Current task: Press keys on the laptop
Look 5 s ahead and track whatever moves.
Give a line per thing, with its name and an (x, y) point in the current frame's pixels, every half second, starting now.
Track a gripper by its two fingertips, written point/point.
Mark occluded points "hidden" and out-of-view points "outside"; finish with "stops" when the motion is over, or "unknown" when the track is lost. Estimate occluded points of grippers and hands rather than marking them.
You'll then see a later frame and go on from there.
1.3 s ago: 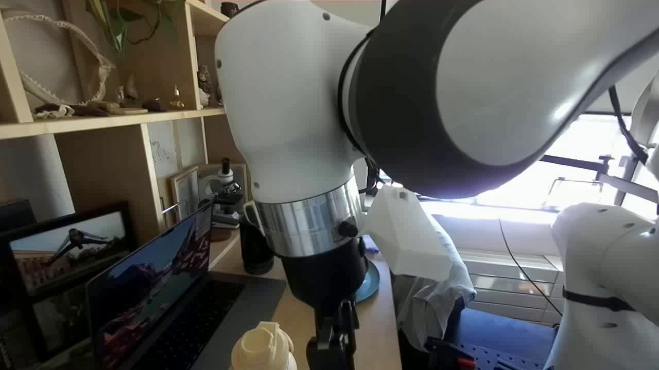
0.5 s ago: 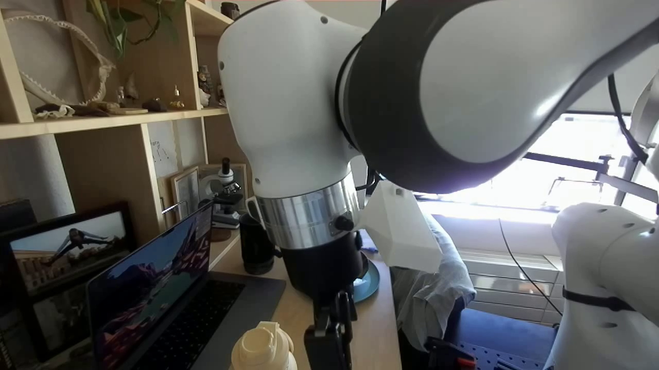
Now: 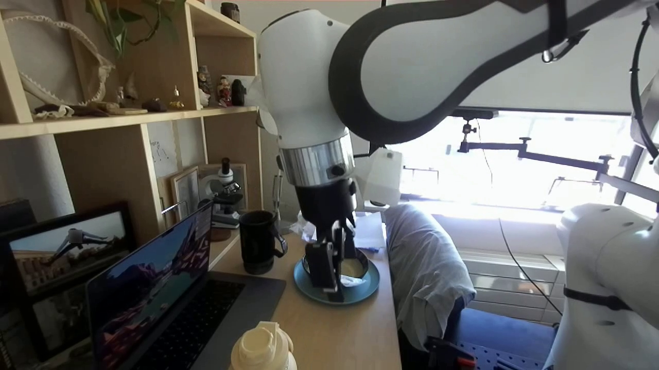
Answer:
gripper: (347, 260)/(335, 300) (332, 240)/(316, 266) (299, 261)/(283, 288) (297, 262)/(281, 288) (281, 271)/(265, 297) (255, 287)/(242, 308) (236, 297)/(232, 303) (230, 290)/(230, 290) (222, 283)/(221, 283) (220, 277)/(220, 277) (216, 278)/(216, 278)

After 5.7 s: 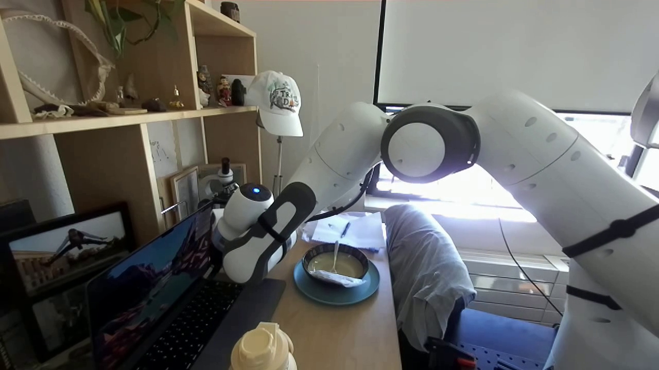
gripper: (209, 277)/(209, 278) (208, 280)/(208, 280) (207, 279)/(207, 279) (207, 279)/(207, 279) (208, 278)/(208, 278) (205, 274)/(205, 275) (213, 280)/(213, 280) (216, 297)/(216, 297) (216, 308)/(216, 308) (219, 316)/(218, 316) (219, 321)/(219, 321)

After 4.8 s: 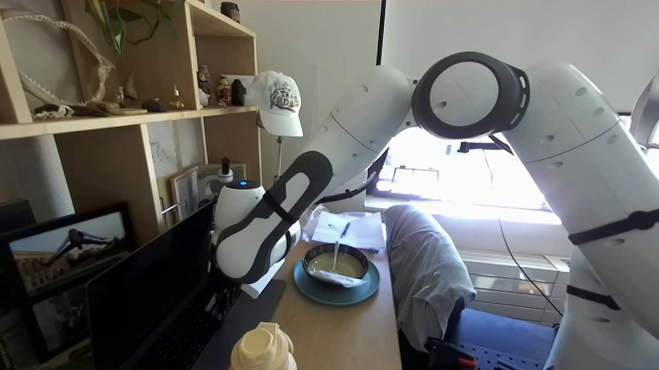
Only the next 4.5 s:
gripper: (219, 321)/(219, 321) (219, 321)/(218, 321) (212, 318)/(212, 318) (210, 321)/(210, 321) (211, 325)/(210, 326) (208, 325)/(208, 325) (206, 319)/(205, 319) (202, 300)/(202, 300) (208, 251)/(208, 251) (222, 199)/(220, 200)

